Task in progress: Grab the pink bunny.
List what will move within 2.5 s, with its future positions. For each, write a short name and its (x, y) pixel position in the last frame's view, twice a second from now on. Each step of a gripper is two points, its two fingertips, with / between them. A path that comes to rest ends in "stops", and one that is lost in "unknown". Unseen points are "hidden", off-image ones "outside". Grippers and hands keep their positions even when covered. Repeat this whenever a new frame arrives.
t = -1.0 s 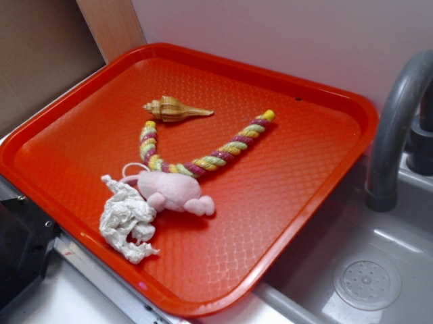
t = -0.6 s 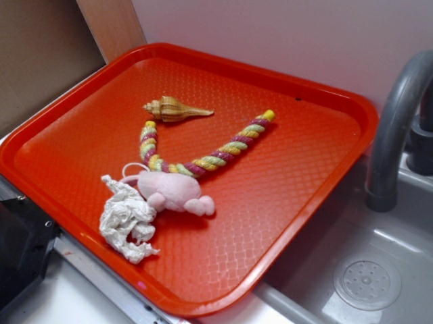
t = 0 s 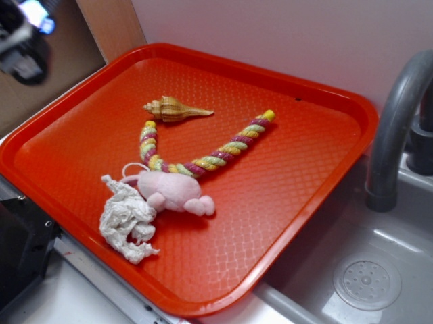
pink plush bunny: (172, 192) (172, 192) (173, 192) (175, 188) (161, 175) (146, 163)
crumpled white paper: (127, 220) (127, 220) (127, 220) (129, 220) (122, 218) (116, 217)
robot's right gripper: (73, 32)/(68, 69) (174, 94)/(143, 140) (199, 153)/(167, 196) (212, 185)/(180, 225) (207, 198)/(187, 226) (170, 126)/(161, 153)

